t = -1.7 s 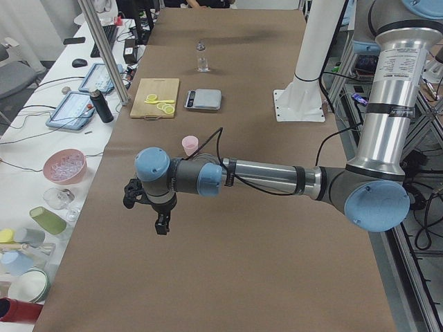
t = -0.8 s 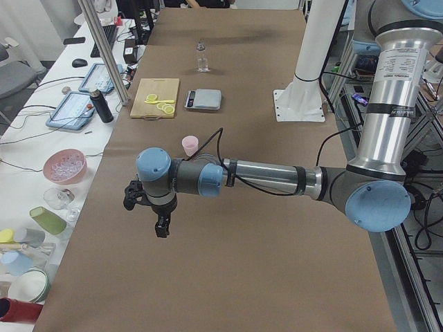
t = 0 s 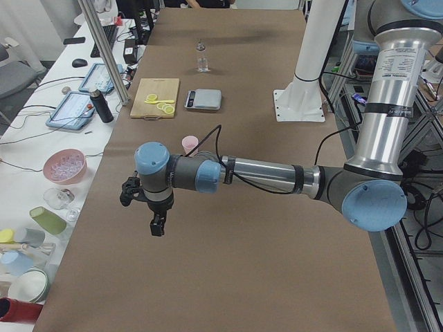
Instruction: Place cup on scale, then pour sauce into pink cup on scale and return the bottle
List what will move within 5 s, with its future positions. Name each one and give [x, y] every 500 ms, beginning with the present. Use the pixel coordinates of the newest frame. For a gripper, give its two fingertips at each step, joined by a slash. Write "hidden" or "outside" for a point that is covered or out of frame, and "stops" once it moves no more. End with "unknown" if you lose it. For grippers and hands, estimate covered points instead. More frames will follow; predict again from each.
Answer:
pink cup: [190, 146] [190, 146] [190, 146] [190, 146] [190, 146] [190, 146] [190, 146] [190, 141] [189, 123] [188, 106] [189, 92]
robot's left gripper: [161, 233]/[169, 209] [162, 232]/[169, 209] [159, 226]/[166, 202] [169, 172]/[172, 154] [182, 149]/[184, 134] [184, 151]/[186, 136] [186, 156]/[188, 142] [188, 156]/[189, 145] [190, 147]/[190, 147] [183, 119]/[183, 118] [191, 92]/[191, 91]
robot's right gripper: [223, 6]/[225, 1] [223, 5]/[225, 1] [222, 5]/[223, 0] [220, 4]/outside outside outside [207, 1]/outside [208, 4]/outside [208, 5]/[205, 1] [207, 7]/[204, 1] [210, 13]/[207, 8]

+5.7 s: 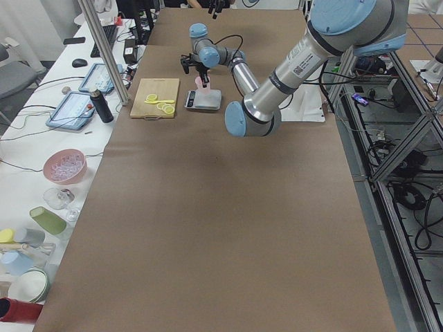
robot's left gripper: [204, 87]/[204, 87] [206, 90]/[205, 90] [203, 94]/[202, 89] [199, 91]/[196, 80] [195, 97]/[192, 85] [193, 100]/[191, 87] [193, 104]/[190, 91] stops
robot's right gripper: [214, 19]/[210, 14] [214, 19]/[210, 14] [213, 20]/[209, 15] [213, 22]/[209, 17] [215, 34]/[210, 28] [215, 47]/[211, 41] [215, 57]/[211, 50] [211, 61]/[207, 54] [208, 63]/[204, 56] [205, 63]/[201, 56] [204, 63]/[200, 56]

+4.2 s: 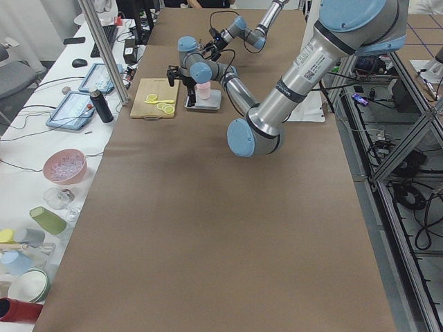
clear glass sauce bottle: [202, 57] [202, 57] [202, 57] [197, 55] [192, 54] [191, 55] [194, 55] [198, 54] [198, 56] [197, 58] [195, 60]
robot's left gripper: [192, 106]/[190, 94] [192, 106]/[189, 94] [192, 106]/[189, 94] [187, 106]/[185, 93] [174, 121]/[174, 107] [158, 156]/[166, 142] [156, 169]/[165, 155] [156, 174]/[165, 160] [156, 178]/[165, 164] [155, 183]/[164, 168] [154, 185]/[163, 170]
robot's right gripper: [207, 64]/[203, 56] [204, 63]/[201, 56] [203, 63]/[200, 56] [199, 60]/[196, 54] [192, 58]/[188, 50] [189, 59]/[185, 50] [194, 62]/[190, 52] [198, 60]/[193, 50] [202, 61]/[197, 52] [199, 61]/[194, 52] [196, 65]/[191, 56]

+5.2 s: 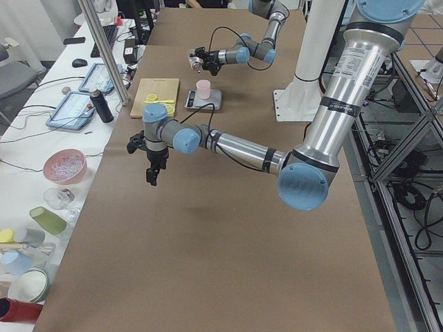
clear glass sauce bottle: [195, 60] [194, 59] [194, 58] [194, 58] [195, 61] [192, 56] [190, 52] stops
robot's right gripper: [195, 65]/[190, 56] [194, 62]/[189, 54] [194, 61]/[191, 53] [194, 61]/[191, 53] [195, 65]/[191, 56] [192, 64]/[187, 54] [190, 58]/[187, 48] [190, 55]/[188, 47] [188, 57]/[187, 51] stops

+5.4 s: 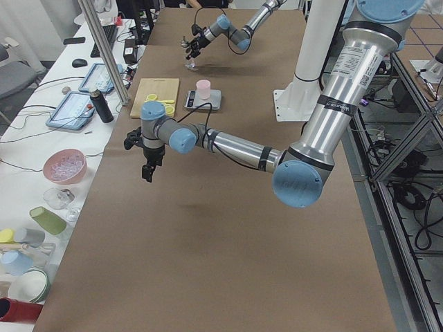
robot's left gripper: [150, 181]/[159, 166] [150, 182]/[159, 167] [150, 182]/[159, 167] [150, 183]/[159, 168] [149, 184]/[159, 169] [149, 185]/[159, 170] [150, 186]/[159, 171] [150, 190]/[159, 176] [145, 195]/[154, 179] [146, 214]/[154, 193] [168, 246]/[173, 221]
robot's right gripper: [187, 59]/[187, 53] [188, 60]/[187, 54] [189, 61]/[188, 55] [189, 61]/[188, 53] [192, 60]/[190, 52] [199, 55]/[196, 48] [199, 41]/[198, 35] [197, 20]/[197, 15] [199, 7]/[198, 0] [210, 11]/[209, 6] [214, 9]/[214, 5]

